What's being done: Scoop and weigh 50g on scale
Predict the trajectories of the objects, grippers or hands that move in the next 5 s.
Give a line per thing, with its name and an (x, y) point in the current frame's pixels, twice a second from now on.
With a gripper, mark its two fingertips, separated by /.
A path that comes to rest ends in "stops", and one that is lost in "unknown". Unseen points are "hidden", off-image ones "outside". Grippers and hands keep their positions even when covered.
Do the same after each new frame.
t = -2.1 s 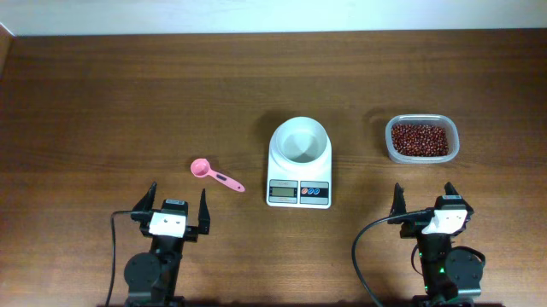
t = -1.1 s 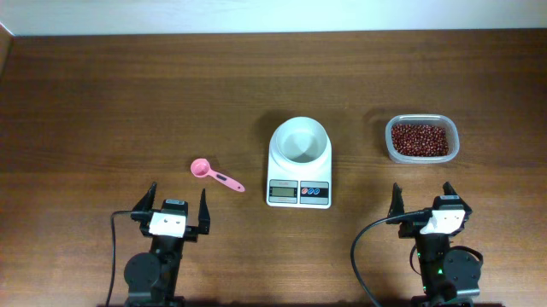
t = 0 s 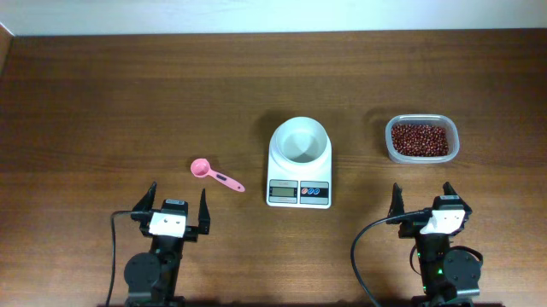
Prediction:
robot's left gripper: (157, 184)/(203, 190) (157, 184)/(203, 190) (135, 173)/(191, 179) (91, 173)/(159, 170) (90, 84)/(155, 86) (179, 120)/(221, 133) (181, 157)/(217, 139) (170, 183)/(197, 150) (172, 183)/(195, 152) (181, 189)/(197, 169) (185, 182)/(196, 169)

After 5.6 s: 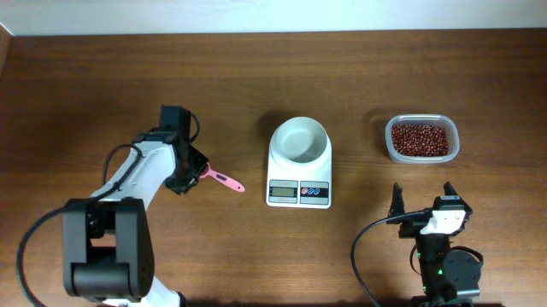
pink measuring scoop: (215, 174) (213, 176) (211, 178) (212, 179) (215, 179) (222, 176) (230, 173) (232, 170) (229, 166) (228, 182) (229, 187)
robot's left gripper: (189, 184)/(198, 173) (194, 180)/(197, 177) (196, 178)/(196, 178) (203, 190)/(203, 190) (193, 181)/(193, 181) (205, 181)/(205, 181) (217, 180)/(217, 180) (217, 178)/(217, 178) (214, 174)/(214, 174) (213, 188)/(213, 188) (213, 189)/(213, 189)
robot's right gripper: (397, 184)/(444, 183) (397, 184)/(444, 183) (397, 184)/(444, 183) (397, 184)/(444, 183) (397, 184)/(444, 183) (397, 184)/(444, 183) (397, 184)/(444, 183) (399, 184)/(446, 183) (385, 184)/(389, 193) (365, 198)/(372, 202) (350, 186)/(358, 195)

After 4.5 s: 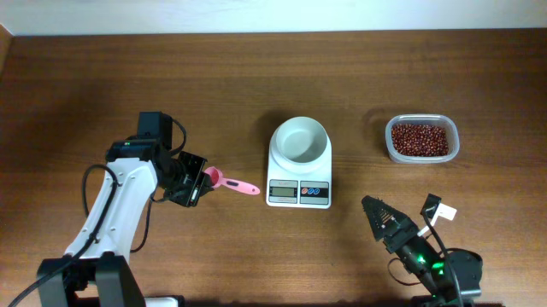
pink measuring scoop: (228, 182) (229, 187) (236, 198) (244, 203) (247, 204) (254, 206) (261, 208) (264, 210) (275, 210) (321, 204) (363, 195)
robot's left gripper: (213, 188)/(213, 188) (213, 189)/(213, 189) (226, 208)/(226, 208) (228, 209)/(228, 209) (236, 213)/(236, 213) (245, 213)/(245, 213) (245, 214)/(245, 214) (243, 214)/(243, 214) (232, 234)/(252, 196) (239, 212)/(240, 212) (294, 194)/(294, 194)
robot's right gripper: (365, 198)/(372, 202) (350, 186)/(358, 195) (333, 195)/(344, 213) (265, 206)/(279, 211) (257, 200)/(266, 205) (257, 206)/(262, 209) (259, 208)/(262, 210) (260, 209)/(262, 210) (271, 212)/(271, 212) (327, 216)/(327, 216) (365, 196)/(365, 196)

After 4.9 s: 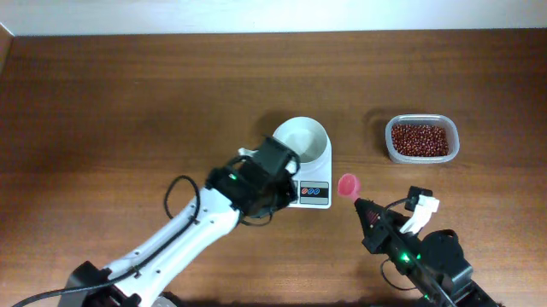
pink measuring scoop: (357, 199) (386, 182) (387, 182) (387, 182) (387, 182) (394, 182) (408, 182) (402, 185) (383, 187) (385, 182) (387, 184)
robot's left gripper: (285, 196)/(285, 196) (307, 192)/(307, 192) (307, 191)/(307, 191) (306, 190)/(306, 190) (306, 190)/(306, 190) (313, 195)/(313, 195) (295, 188)/(295, 188) (277, 184)/(310, 188) (285, 192)/(328, 199) stops
robot's right gripper: (360, 201)/(360, 201) (387, 186)/(387, 186) (388, 185)/(388, 185) (388, 185)/(388, 185) (388, 185)/(388, 185) (388, 185)/(388, 185) (411, 188)/(412, 188) (390, 185)/(391, 185) (388, 189)/(388, 189) (385, 187)/(385, 187) (373, 196)/(373, 196)

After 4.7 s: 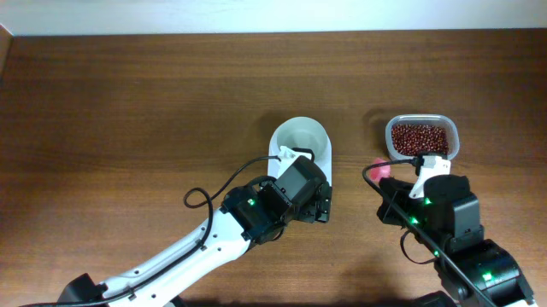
pink measuring scoop: (385, 180) (388, 187) (390, 193) (405, 176) hidden hidden hidden hidden hidden (416, 149) (421, 149)
robot's right gripper: (384, 182)/(384, 182) (373, 202)/(373, 202) (380, 202)/(381, 202) (402, 184)/(402, 184) (416, 153)/(416, 153) (430, 160)/(430, 160) (429, 163)/(429, 163) (428, 163)/(428, 163) (425, 136)/(426, 136) (413, 145)/(414, 145) (421, 147)/(421, 147)

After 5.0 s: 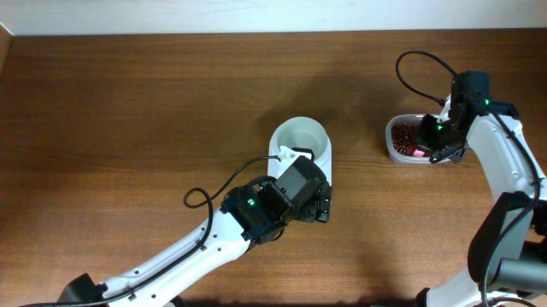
pink measuring scoop: (421, 149) (421, 149) (422, 149) (423, 148) (425, 148) (434, 145) (442, 141) (441, 136) (440, 131) (425, 122) (403, 113)
robot's right gripper: (421, 147)/(421, 147) (420, 149)/(420, 149) (419, 150)/(419, 150) (429, 151)/(429, 151) (424, 144)/(425, 144) (432, 142)/(432, 142) (446, 141)/(446, 141) (445, 136)/(445, 136) (448, 138)/(448, 138) (446, 122)/(446, 122) (404, 118)/(404, 118)

